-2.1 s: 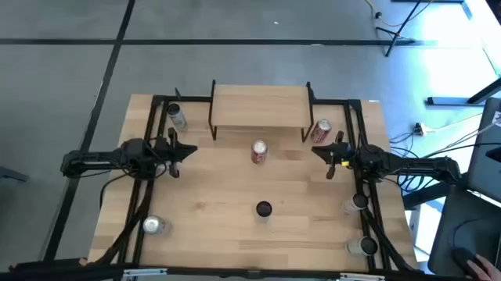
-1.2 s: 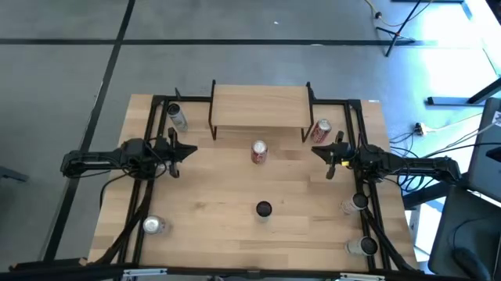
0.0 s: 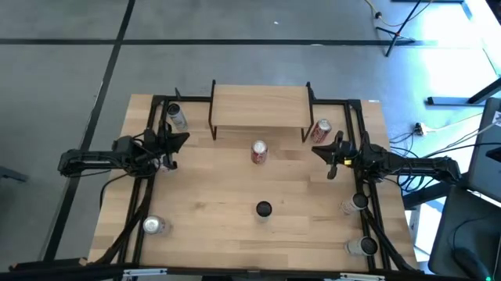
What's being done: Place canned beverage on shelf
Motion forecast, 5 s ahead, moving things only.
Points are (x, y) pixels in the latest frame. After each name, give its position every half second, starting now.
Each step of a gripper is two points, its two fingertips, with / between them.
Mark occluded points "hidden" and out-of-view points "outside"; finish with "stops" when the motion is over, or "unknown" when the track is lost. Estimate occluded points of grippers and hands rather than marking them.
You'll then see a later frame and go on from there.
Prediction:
robot's left gripper: (190, 134)/(190, 134) (208, 130)/(208, 131) (225, 121)/(226, 125) (249, 122)/(253, 137) (259, 136)/(263, 149) (260, 139)/(263, 152) (260, 141)/(263, 154) (263, 145)/(265, 157) stops
robot's right gripper: (312, 148)/(313, 147) (321, 135)/(322, 134) (325, 132)/(326, 130) (329, 132)/(330, 130) (327, 140)/(327, 138) stops

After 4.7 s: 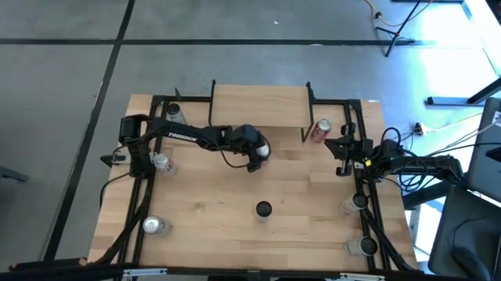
red soda can: (262, 156) (264, 157) (255, 141) (239, 114) (225, 92) stops
robot's left gripper: (264, 144)/(267, 159) (265, 147)/(268, 159) (254, 129)/(258, 142) (222, 95)/(228, 106) (223, 81)/(229, 92) (226, 85)/(231, 95) (225, 84)/(231, 96) (226, 75)/(232, 89) (228, 121)/(227, 140) (229, 126)/(230, 147) (232, 132)/(231, 152)
robot's right gripper: (324, 142)/(325, 140) (325, 141)/(325, 139) (325, 141)/(325, 139) (324, 141)/(325, 139) (323, 144)/(323, 142) (322, 144)/(322, 143) (322, 144)/(322, 143) (322, 143)/(322, 142) (322, 135)/(322, 134) (325, 120)/(326, 119) (327, 113)/(330, 111)

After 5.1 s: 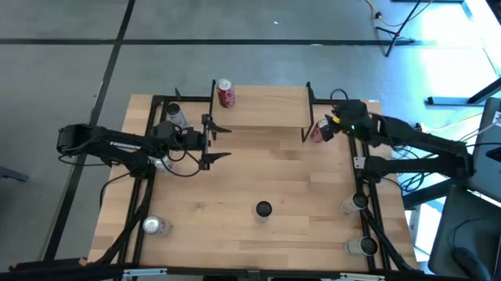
red soda can: (320, 131) (320, 131) (320, 131) (320, 131) (321, 135) (323, 146) (295, 165) (276, 166) (258, 165) stops
robot's left gripper: (232, 132)/(231, 152) (232, 137)/(229, 157) (232, 137)/(229, 157) (232, 137)/(229, 157) (232, 139)/(229, 159) (232, 138)/(230, 158) (235, 142)/(232, 160) (238, 147)/(238, 164) (239, 148)/(239, 164) (244, 147)/(245, 163) (261, 147)/(264, 164)
robot's right gripper: (325, 116)/(332, 112) (326, 126)/(341, 115) (319, 129)/(332, 118) (318, 131)/(330, 119) (322, 134)/(330, 125) (322, 151)/(329, 142) (298, 168)/(302, 157) (272, 166)/(274, 154) (262, 171)/(262, 157) (277, 169)/(278, 152) (286, 157)/(290, 140)

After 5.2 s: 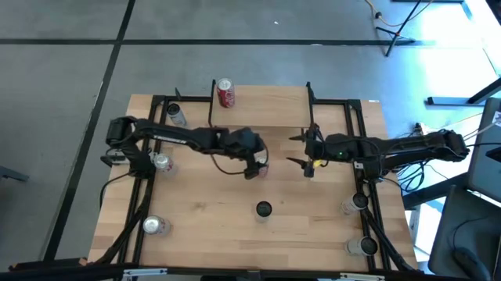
red soda can: (261, 167) (261, 167) (261, 167) (260, 166) (248, 144) (228, 115) (224, 108) stops
robot's left gripper: (263, 148)/(267, 164) (261, 151)/(266, 166) (261, 155)/(265, 170) (260, 157)/(262, 169) (247, 134)/(250, 148) (224, 104)/(230, 116) (221, 103)/(227, 114) (221, 101)/(229, 115) (218, 88)/(226, 103) (230, 126)/(233, 145) (239, 167)/(240, 187)
robot's right gripper: (287, 157)/(289, 140) (290, 159)/(292, 142) (290, 159)/(292, 142) (290, 159)/(292, 142) (290, 161)/(292, 144) (289, 162)/(291, 145) (289, 162)/(291, 145) (289, 162)/(291, 145) (289, 162)/(291, 145) (289, 162)/(291, 145) (289, 185)/(284, 168)

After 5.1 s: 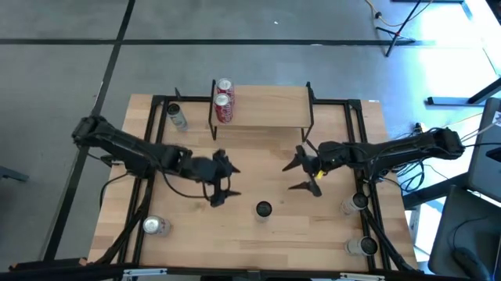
silver can with black top: (264, 212) (264, 212) (264, 213) (264, 212) (265, 211) (265, 211) (264, 212) (262, 212) (264, 196) (254, 155) (256, 112)
robot's left gripper: (240, 174)/(241, 193) (244, 188)/(247, 207) (252, 192)/(257, 210) (252, 202)/(256, 221) (253, 198)/(257, 217) (251, 201)/(256, 219) (252, 200)/(257, 218) (252, 200)/(256, 219) (243, 209)/(245, 229) (242, 211)/(242, 231) (247, 214)/(241, 233)
robot's right gripper: (288, 189)/(282, 173) (281, 209)/(276, 191) (270, 218)/(267, 201) (271, 216)/(269, 198) (272, 216)/(270, 199) (270, 217)/(267, 198) (264, 221)/(261, 203) (259, 216)/(258, 203) (260, 198)/(259, 185) (251, 153)/(251, 140) (254, 110)/(255, 99)

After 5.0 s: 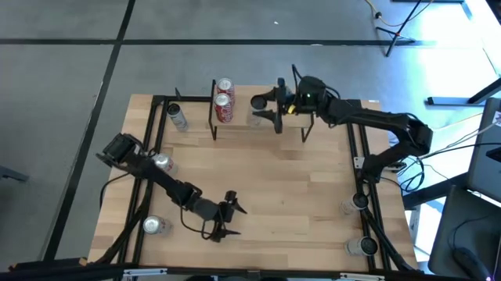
silver can with black top: (256, 112) (248, 94) (243, 94) stops
robot's left gripper: (247, 214)/(241, 233) (240, 205)/(231, 221) (235, 199)/(225, 212) (235, 197)/(224, 210) (234, 198)/(224, 210) (241, 205)/(231, 220) (248, 211)/(240, 229) (246, 214)/(239, 233) (243, 218)/(237, 238) stops
robot's right gripper: (254, 110)/(255, 99) (243, 90)/(245, 81) (240, 94)/(241, 85) (241, 95)/(242, 78) (268, 106)/(271, 91) (292, 156)/(296, 141) (329, 180)/(340, 168) (345, 192)/(358, 182) (349, 200)/(363, 191) (349, 210)/(363, 200) (346, 210)/(354, 202)

